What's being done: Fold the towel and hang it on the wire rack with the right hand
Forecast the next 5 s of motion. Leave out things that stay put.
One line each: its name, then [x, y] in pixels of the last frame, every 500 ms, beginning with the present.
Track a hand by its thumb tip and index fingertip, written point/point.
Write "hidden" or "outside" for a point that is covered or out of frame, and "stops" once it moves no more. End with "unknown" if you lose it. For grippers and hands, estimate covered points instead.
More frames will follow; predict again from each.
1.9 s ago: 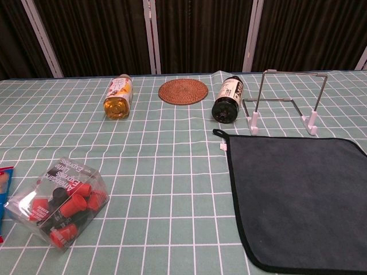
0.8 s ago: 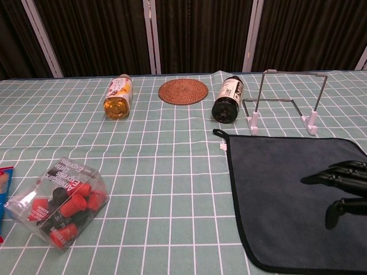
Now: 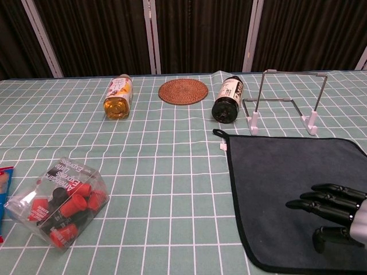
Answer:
blue and gray towel: [315, 201] [315, 201] [315, 200] [315, 200] [315, 200] [315, 201] [315, 199] [311, 189] [309, 174] [307, 168] [306, 164]
right robot hand: [364, 274]/[319, 252] [362, 274]/[319, 254] [355, 271]/[319, 247] [352, 269]/[322, 246] [351, 266]/[329, 250] [348, 260]/[335, 252] [344, 250]/[334, 243] [327, 204]/[318, 199] [305, 166]/[299, 162] [293, 152]/[287, 149] [288, 144]/[283, 141]

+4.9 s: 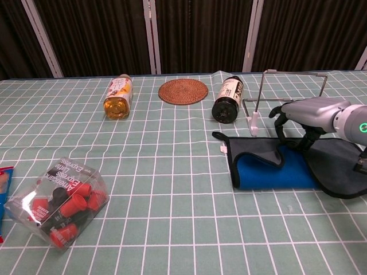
right robot hand: [288, 145]/[283, 142] [287, 142]/[282, 137] [292, 147]/[276, 128] [302, 151]/[277, 121] [328, 158]/[296, 126] [362, 183]/[327, 151] [354, 193]/[322, 169] [349, 190]/[324, 173] [360, 194]/[335, 178] [353, 191]/[330, 177] [349, 185]/[333, 174]

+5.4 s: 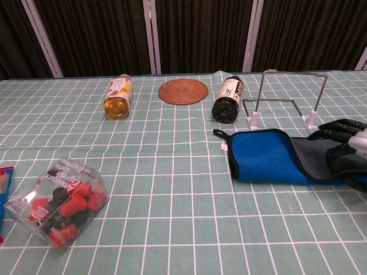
right robot hand: [345, 180]/[335, 172] [345, 147]/[341, 139] [349, 133]/[348, 123] [346, 128]/[347, 99] [320, 126]/[305, 72] [282, 139]/[244, 100] [263, 157]/[227, 139] [253, 170]/[219, 158] [253, 174]/[221, 164] [251, 173]/[225, 167] [251, 172]/[230, 168]

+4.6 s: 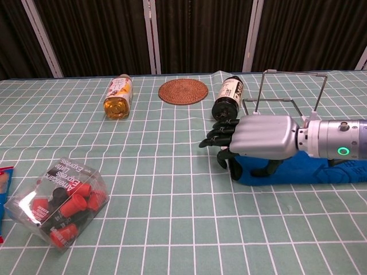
blue and gray towel: [307, 158] [307, 158] [307, 158] [309, 158] [310, 157] [304, 153] [290, 125] [299, 79] [327, 55] [309, 69] [308, 68]
right robot hand: [251, 173]/[225, 168] [251, 171]/[231, 167] [253, 171]/[238, 167] [255, 169]/[244, 166] [258, 166]/[249, 162] [261, 142]/[256, 134] [273, 80]/[275, 65] [291, 38]/[297, 20] outside [326, 17]/[335, 3] [327, 16]/[336, 3]

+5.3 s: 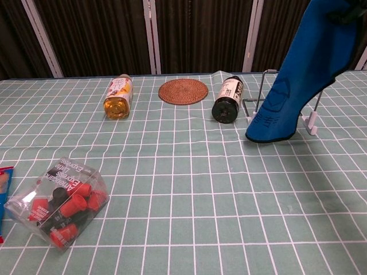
blue and gray towel: [307, 68] [318, 75] [316, 87] [303, 77] [301, 71] [298, 68] [296, 69] [296, 71] [297, 75] [297, 83] [295, 95]
right robot hand: [327, 16]/[337, 3] [335, 22]/[341, 8] [329, 37]/[331, 19] [316, 26]/[315, 11] [312, 19]/[310, 6] [299, 16]/[298, 3] [291, 19]/[289, 5] [289, 24]/[285, 9] [292, 32]/[285, 14] [308, 28]/[311, 11] [318, 25]/[318, 0]

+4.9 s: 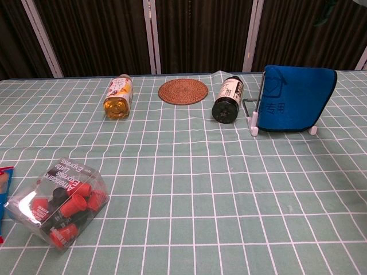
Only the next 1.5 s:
right robot hand: [315, 25]/[315, 0] [329, 23]/[327, 0] [336, 28]/[338, 0] outside

